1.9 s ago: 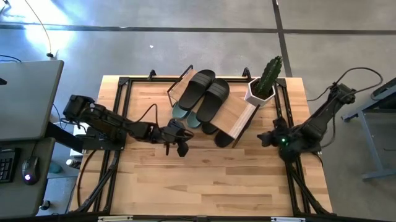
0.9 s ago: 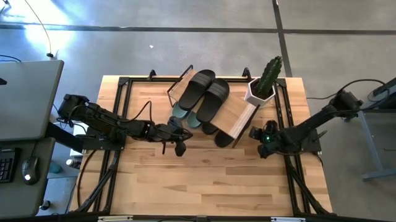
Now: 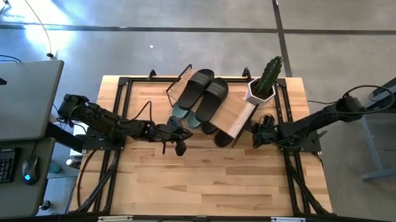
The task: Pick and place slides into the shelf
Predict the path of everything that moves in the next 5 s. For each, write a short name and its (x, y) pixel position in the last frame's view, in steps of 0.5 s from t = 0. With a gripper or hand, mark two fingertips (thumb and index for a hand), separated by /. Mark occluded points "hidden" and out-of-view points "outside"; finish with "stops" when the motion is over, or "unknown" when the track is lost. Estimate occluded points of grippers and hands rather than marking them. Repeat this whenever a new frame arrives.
robot's left gripper: (193, 135)/(193, 135) (193, 135)/(193, 135) (193, 133)/(193, 133) (193, 132)/(193, 132) (193, 132)/(193, 132) (190, 137)/(190, 137) (195, 163)/(195, 163) (212, 157)/(212, 157) (215, 148)/(215, 148) (215, 148)/(215, 148) (220, 146)/(220, 146)

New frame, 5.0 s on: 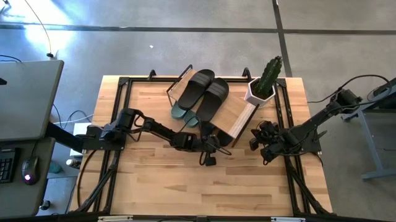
robot's left gripper: (220, 146)/(220, 146) (219, 147)/(219, 147) (202, 140)/(202, 140) (201, 134)/(201, 134) (199, 128)/(199, 128) (202, 130)/(202, 130) (203, 134)/(203, 134) (203, 140)/(203, 140) (197, 131)/(197, 131) (195, 107)/(195, 107) (194, 106)/(194, 106)
robot's right gripper: (251, 131)/(251, 131) (251, 131)/(251, 131) (251, 131)/(251, 131) (251, 132)/(251, 132) (250, 132)/(250, 132) (250, 132)/(250, 132) (250, 132)/(250, 132) (249, 133)/(249, 133) (243, 130)/(243, 130) (240, 114)/(240, 114) (229, 110)/(229, 110)

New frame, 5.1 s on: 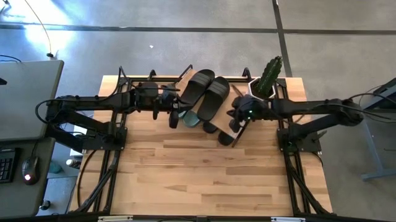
robot's left gripper: (194, 106)/(194, 106) (194, 105)/(194, 105) (194, 105)/(194, 105) (194, 105)/(194, 105) (194, 105)/(194, 105) (183, 121)/(183, 121) (181, 128)/(181, 128) (186, 130)/(186, 130) (191, 131)/(191, 131) (191, 127)/(191, 127) (194, 126)/(194, 126)
robot's right gripper: (227, 113)/(227, 113) (217, 116)/(217, 116) (214, 116)/(214, 116) (212, 115)/(212, 115) (213, 116)/(213, 116) (217, 115)/(217, 115) stops

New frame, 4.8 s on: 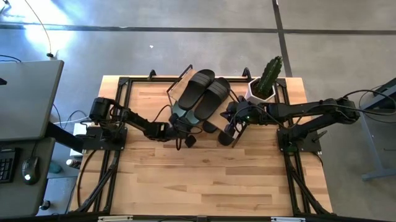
robot's left gripper: (193, 126)/(193, 126) (194, 128)/(194, 128) (173, 123)/(173, 123) (171, 118)/(171, 118) (169, 112)/(169, 112) (172, 111)/(172, 111) (172, 110)/(172, 110) (173, 110)/(173, 110) (176, 118)/(176, 118) (173, 119)/(173, 119) (168, 99)/(168, 99)

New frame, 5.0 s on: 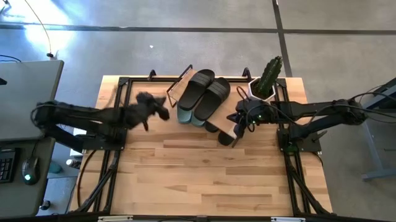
human hand: outside outside (131, 205)/(123, 199) (145, 212)/(140, 205) (147, 215)/(143, 208) (145, 214)/(143, 207) (144, 213)/(142, 206) (149, 211)/(148, 203) (152, 209)/(151, 202) (151, 205)/(150, 199) (145, 201)/(143, 194)
robot's left gripper: (168, 99)/(168, 99) (160, 67)/(160, 67) (166, 70)/(166, 70) (173, 85)/(173, 85) (175, 91)/(175, 91) (172, 88)/(172, 88) (177, 95)/(177, 95) (182, 92)/(182, 92) (184, 90)/(184, 90) (183, 87)/(183, 87) (178, 81)/(178, 81)
robot's right gripper: (227, 118)/(227, 118) (227, 117)/(227, 117) (232, 112)/(232, 112) (237, 109)/(237, 109) (238, 110)/(238, 110) (237, 110)/(237, 110) (238, 108)/(238, 108) (238, 108)/(238, 108) (239, 108)/(239, 108) (246, 106)/(246, 106) (245, 107)/(245, 107)

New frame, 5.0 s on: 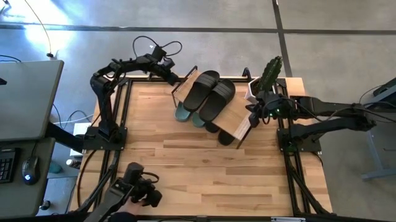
human hand: (145, 201)/(143, 194) (130, 218)/(129, 212) outside outside outside outside outside outside outside outside outside
robot's left gripper: (178, 81)/(178, 81) (168, 76)/(168, 76) (162, 101)/(162, 101) (169, 118)/(169, 118) (167, 126)/(167, 126) (151, 123)/(151, 123) (121, 112)/(121, 112) (123, 109)/(123, 109) (118, 110)/(118, 110) (132, 116)/(132, 116) (143, 119)/(143, 119)
robot's right gripper: (245, 107)/(245, 107) (245, 108)/(245, 108) (247, 109)/(247, 109) (248, 116)/(248, 116) (252, 123)/(252, 123) (265, 111)/(265, 111) (293, 97)/(293, 97) (298, 105)/(298, 105) (288, 106)/(288, 106) (279, 109)/(279, 109) (264, 116)/(264, 116)

